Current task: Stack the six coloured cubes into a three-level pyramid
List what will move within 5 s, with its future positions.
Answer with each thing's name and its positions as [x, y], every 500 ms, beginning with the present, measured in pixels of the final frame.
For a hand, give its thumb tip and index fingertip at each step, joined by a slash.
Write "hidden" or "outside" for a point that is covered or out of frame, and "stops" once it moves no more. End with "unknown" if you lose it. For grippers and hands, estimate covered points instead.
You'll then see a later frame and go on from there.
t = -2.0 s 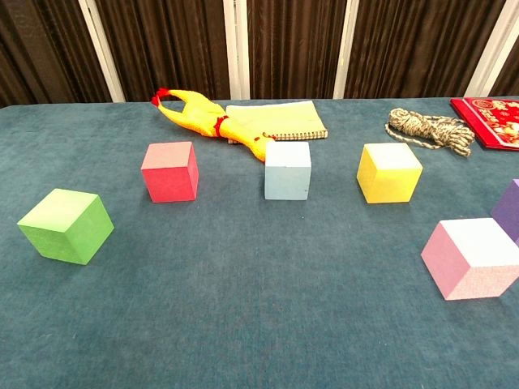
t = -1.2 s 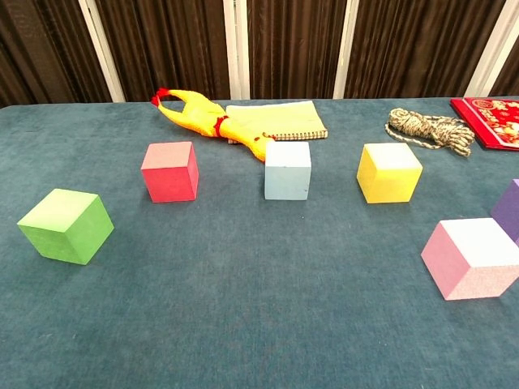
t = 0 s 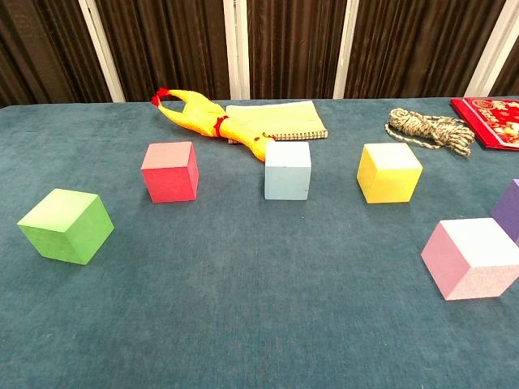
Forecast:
red cube: [170, 172] [170, 172] [170, 172] [170, 172] [170, 172] [170, 172] [170, 170] [168, 171] [170, 165] [191, 152] [215, 161]
left robot hand: outside outside [100, 150]/[110, 104] [135, 172]/[142, 132] [159, 181]/[161, 143] [174, 178]/[173, 145] [173, 171]/[172, 143] [168, 179]/[167, 147] [172, 170]/[170, 142] [195, 156]/[188, 126] [219, 165]/[212, 135]

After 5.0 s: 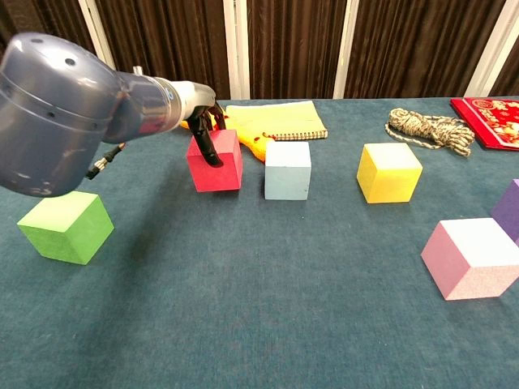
red cube: [215, 161] [228, 167] [237, 170] [240, 170] stops
left robot hand: [219, 165]/[212, 135] [232, 172]/[225, 142] [242, 176]/[234, 145] [246, 177]/[237, 146] [248, 178]/[240, 147] [249, 179]/[242, 145] [248, 172]/[242, 130] [209, 128]/[209, 75] [151, 80]/[158, 19] outside outside

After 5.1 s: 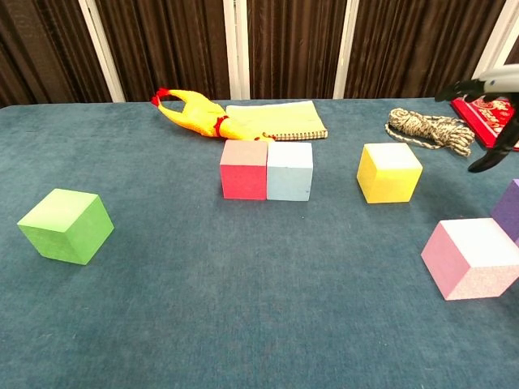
yellow cube: [388, 173] [388, 173] [388, 173] [388, 173] [388, 173] [388, 173] [388, 173] [389, 172] [387, 168] [379, 160] [367, 170]
right robot hand: [470, 169]/[437, 99] [434, 184]/[410, 132] [410, 179]/[390, 131] [398, 182]/[379, 135] [393, 183]/[376, 140] [393, 184]/[378, 145] [390, 183]/[377, 146] [388, 180]/[377, 145] [386, 174]/[376, 141] [376, 167]/[367, 132] [364, 177]/[356, 143]

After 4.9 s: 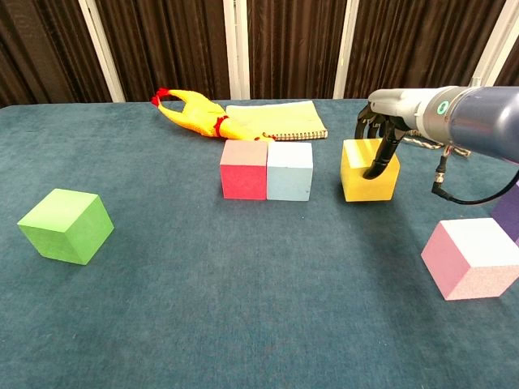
yellow cube: [369, 170] [358, 171] [351, 170] [344, 171] stops
right robot hand: [366, 177]/[358, 143] [355, 178]/[349, 145] [346, 177]/[341, 144] [339, 178]/[335, 145] [336, 176]/[332, 144] stops

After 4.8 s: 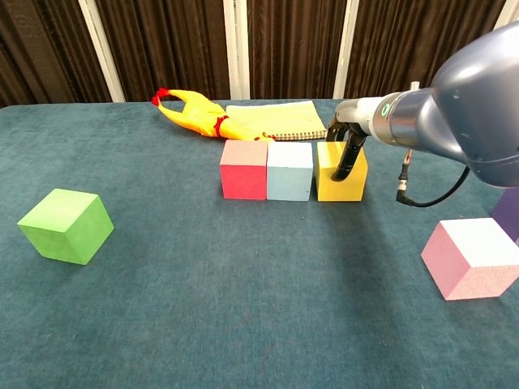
right robot hand: [335, 180]/[331, 147] [336, 179]/[331, 146] [334, 179]/[329, 146] [330, 179]/[326, 145] [329, 180]/[325, 146] [328, 182]/[324, 146] [328, 184]/[322, 144] [328, 182]/[319, 139] [347, 167]/[335, 120] [428, 149]/[409, 94] [506, 133]/[486, 73]

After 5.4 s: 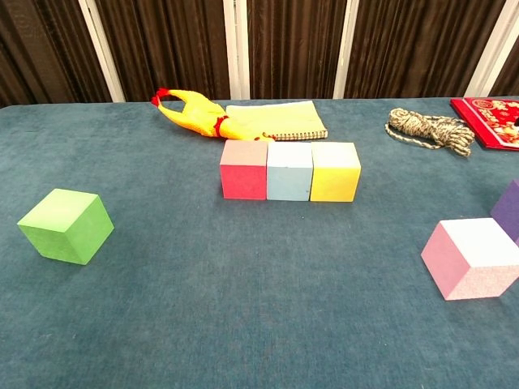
purple cube: [515, 213] [515, 213] [515, 213] [515, 213] [515, 213] [514, 213] [513, 212] [508, 195] [488, 147] [415, 106] [360, 112]
right robot hand: [516, 124]/[517, 69] outside outside outside outside outside outside outside [496, 153]/[479, 113] [415, 108]/[402, 73] [359, 113]/[347, 79]

